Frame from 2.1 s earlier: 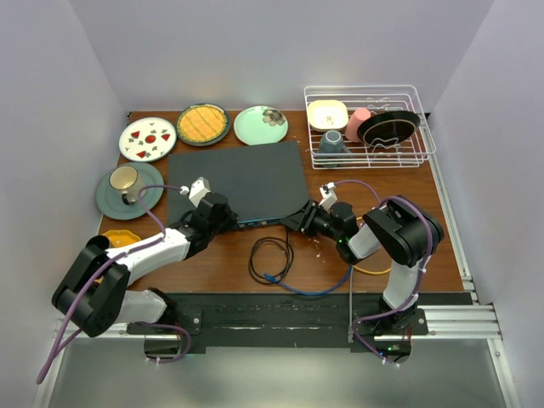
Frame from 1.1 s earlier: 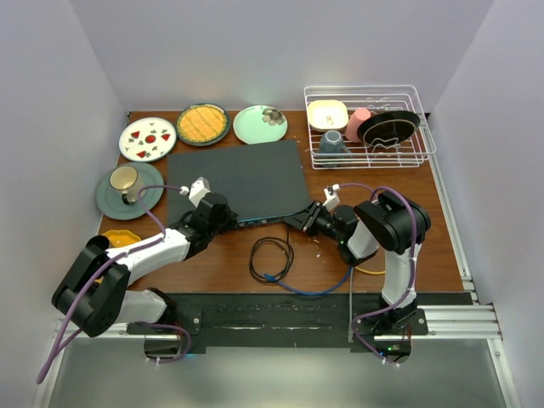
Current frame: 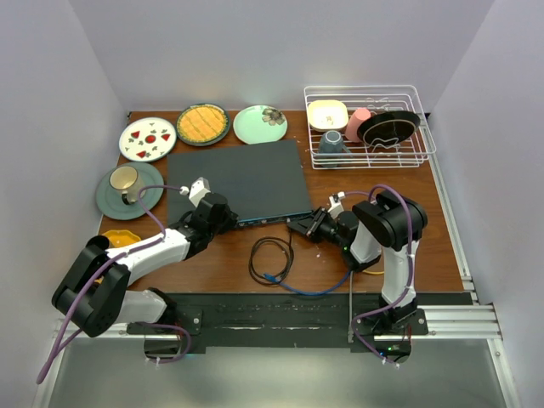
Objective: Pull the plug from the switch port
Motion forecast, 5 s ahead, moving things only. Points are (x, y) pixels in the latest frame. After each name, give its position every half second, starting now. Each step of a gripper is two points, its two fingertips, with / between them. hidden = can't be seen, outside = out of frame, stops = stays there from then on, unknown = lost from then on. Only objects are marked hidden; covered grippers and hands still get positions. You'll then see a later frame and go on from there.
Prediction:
coiled black cable: (272, 258) (278, 261) (293, 250) (300, 249) (305, 238) (340, 222) (353, 230) (335, 234) stops
blue network cable: (318, 273) (318, 273) (316, 267) (316, 266) (316, 265) (317, 261) (318, 258) (318, 258) (318, 258) (318, 258) (322, 256)
robot's left gripper: (234, 218)/(236, 216) (230, 220)/(236, 217) (249, 208)/(269, 209) (301, 228)/(316, 250) (309, 244)/(309, 244) (367, 213)/(367, 213) (403, 222)/(414, 240) (325, 205)/(344, 217) (262, 212)/(288, 214) (217, 239)/(240, 232) (216, 248)/(239, 240)
robot's right gripper: (288, 224)/(289, 225) (293, 225)/(294, 225) (295, 198)/(296, 198) (298, 201)/(299, 201) (306, 196)/(316, 195) (342, 176)/(351, 169) (339, 176)/(349, 169) (335, 172)/(346, 166) (319, 200)/(322, 200) (284, 255)/(288, 253) (275, 261)/(278, 260)

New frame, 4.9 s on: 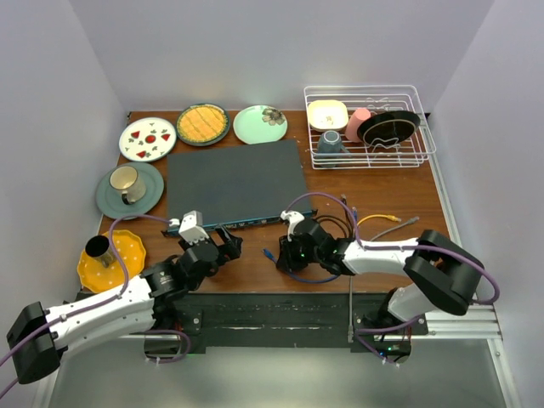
coiled black cable: (332, 234) (333, 233) (358, 235) (361, 232) (363, 229) (365, 226) (367, 222) (369, 219) (371, 216) stops
blue network cable: (318, 258) (335, 250) (376, 257) (379, 254) (382, 251) (385, 249) (387, 246) (390, 243) (393, 240) stops
yellow network cable: (380, 244) (382, 244) (405, 253) (407, 253) (409, 254) (411, 254) (412, 254) stops
grey network cable: (366, 269) (373, 268) (392, 284) (394, 284) (394, 285) stops
robot's left gripper: (216, 247)/(240, 239) (217, 250)/(240, 242) (218, 250)/(241, 242) (220, 251)/(243, 243) (217, 250)/(240, 242) (212, 227)/(238, 218) (218, 219)/(244, 213) (211, 214)/(234, 203) (207, 219)/(227, 206) (210, 217)/(229, 204) (215, 219)/(231, 205)
robot's right gripper: (277, 266)/(280, 264) (304, 245)/(304, 245) (348, 234)/(348, 234) (370, 197)/(375, 202) (310, 203)/(319, 204) (280, 220)/(289, 219) (264, 222)/(285, 217) (287, 217)/(310, 220) (266, 218)/(286, 218) (253, 226)/(268, 223) (248, 223)/(257, 221)

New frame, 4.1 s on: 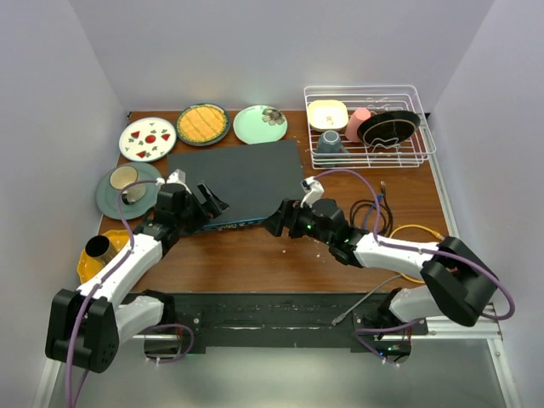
blue network cable: (394, 240) (395, 240) (396, 240) (397, 240) (398, 241) (399, 241) (400, 241) (401, 241) stops
robot's left gripper: (207, 220)/(227, 207) (211, 214)/(230, 202) (215, 219)/(231, 205) (217, 219)/(231, 205) stops
robot's right gripper: (262, 223)/(280, 222) (251, 223)/(264, 221) (249, 225)/(257, 224) (247, 224)/(254, 223) (249, 225)/(255, 223) (251, 224)/(255, 223) (253, 223)/(253, 223) (254, 226)/(254, 226) (251, 230)/(260, 227) (244, 220)/(253, 218) (243, 220)/(252, 218)

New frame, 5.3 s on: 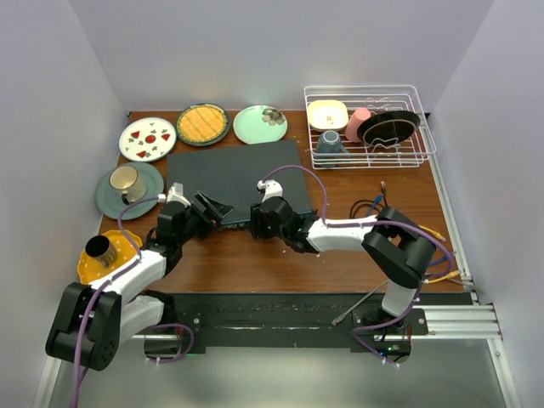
robot's left gripper: (219, 223)/(232, 209) (219, 223)/(232, 209) (219, 223)/(232, 210) (220, 224)/(233, 211) (218, 240)/(232, 226) (218, 240)/(233, 226) (222, 227)/(234, 215) (226, 218)/(233, 212) stops
robot's right gripper: (249, 227)/(258, 225) (249, 229)/(259, 226) (244, 227)/(254, 224) (250, 225)/(257, 223) (250, 225)/(255, 223) (251, 224)/(254, 223) (251, 224)/(254, 223) (251, 225)/(254, 224) (250, 227)/(253, 225) (251, 237)/(251, 237) (253, 229)/(258, 227)

